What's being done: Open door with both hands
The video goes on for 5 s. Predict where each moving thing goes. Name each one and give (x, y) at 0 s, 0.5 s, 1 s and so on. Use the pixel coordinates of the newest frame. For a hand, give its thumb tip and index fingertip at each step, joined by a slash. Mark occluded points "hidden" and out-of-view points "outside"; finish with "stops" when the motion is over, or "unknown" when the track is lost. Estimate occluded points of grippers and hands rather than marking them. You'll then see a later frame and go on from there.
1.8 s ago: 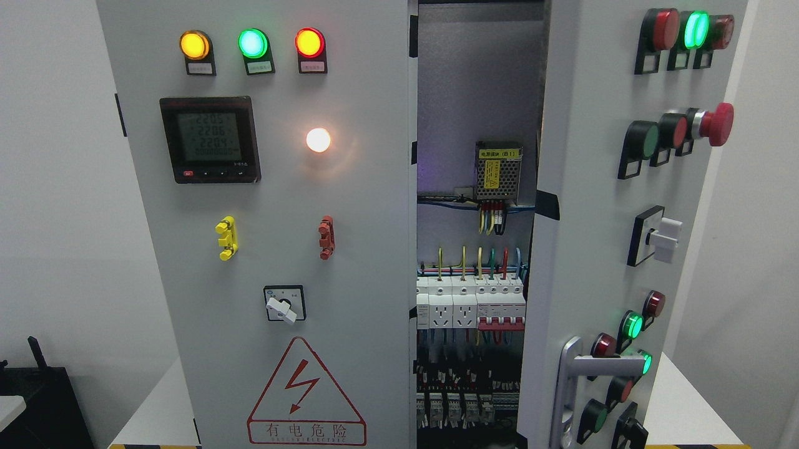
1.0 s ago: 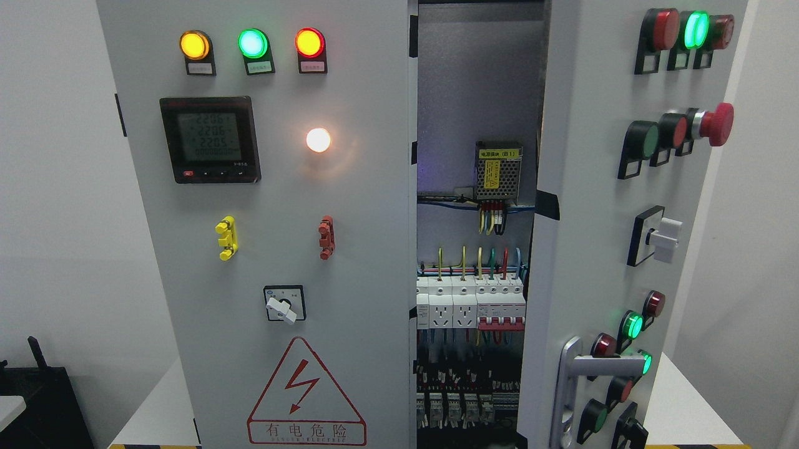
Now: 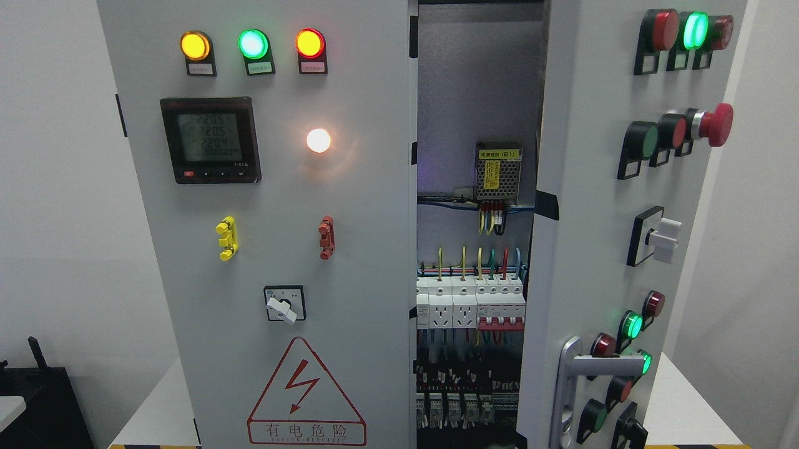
left robot hand: outside outside outside outside outside outside outside outside (22, 372)/(154, 353) (68, 328)/(199, 324) (113, 288)/(240, 299)

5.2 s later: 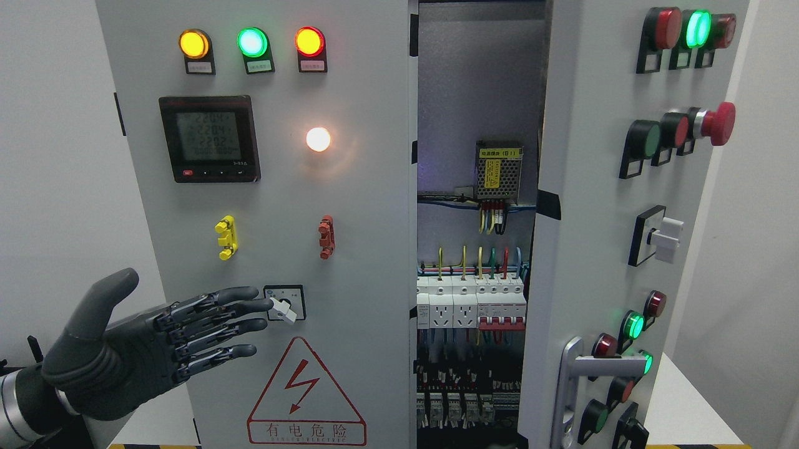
grey cabinet door with handle and buttons: (623, 215) (623, 215) (623, 215) (623, 215) (623, 215) (625, 215) (629, 215) (633, 215) (655, 217) (692, 221) (729, 229)
left robot hand: (132, 274)/(256, 292) (202, 223)/(314, 256) (252, 202)/(362, 242) (283, 185)/(398, 233) (331, 187)/(446, 241) (386, 186)/(498, 242) (434, 175)/(539, 228) (482, 164)/(580, 213) (530, 165)/(628, 216) (578, 174)/(681, 233) (630, 183)/(734, 247)

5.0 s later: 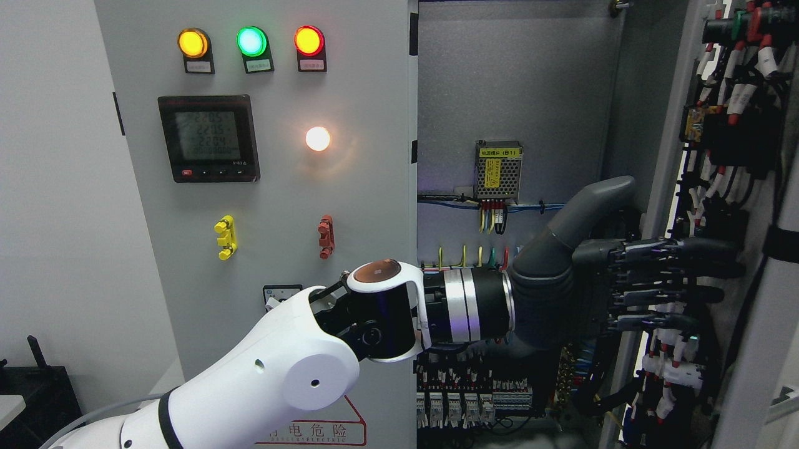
grey cabinet door with handle and buttons: (730, 229) (742, 242) (745, 247) stops
left robot hand: (632, 183)/(735, 247) (694, 192)/(794, 258) (741, 192)/(798, 258) (760, 192)/(798, 256) (798, 217)/(798, 279) (798, 234)/(798, 299) (794, 235)/(798, 298) (748, 223)/(784, 281) (623, 233)/(705, 284) (493, 274)/(568, 314) (409, 323)/(482, 358)

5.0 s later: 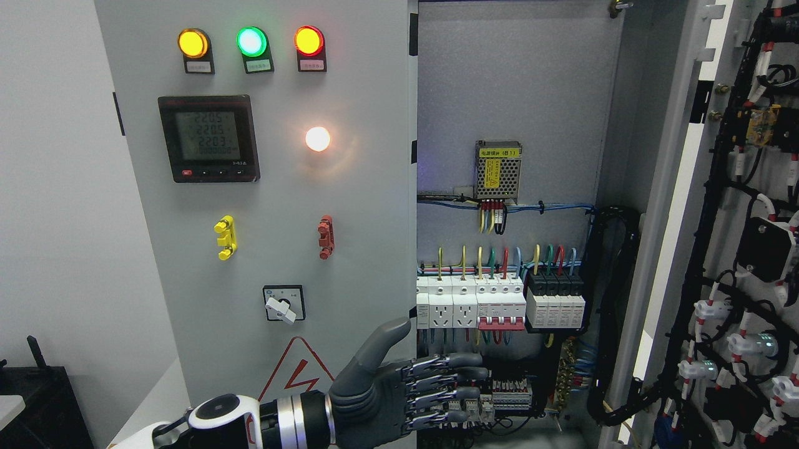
left robot hand: (407, 324)/(481, 359) (339, 393)/(406, 428) outside outside outside outside outside outside outside outside outside

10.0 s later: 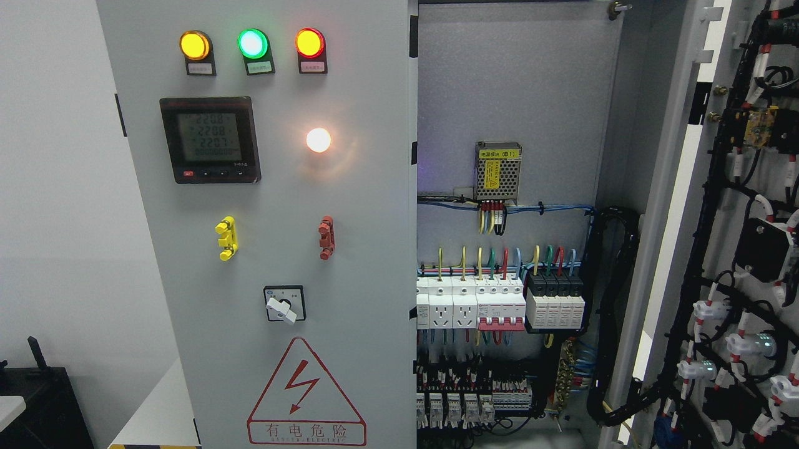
right robot hand: outside outside outside (502, 448)/(471, 425) (497, 446)/(466, 409) (491, 439)/(462, 392) (484, 423)/(456, 380) (475, 407)/(448, 369) (468, 397)/(442, 361) (462, 387)/(436, 355) (459, 384)/(433, 353)

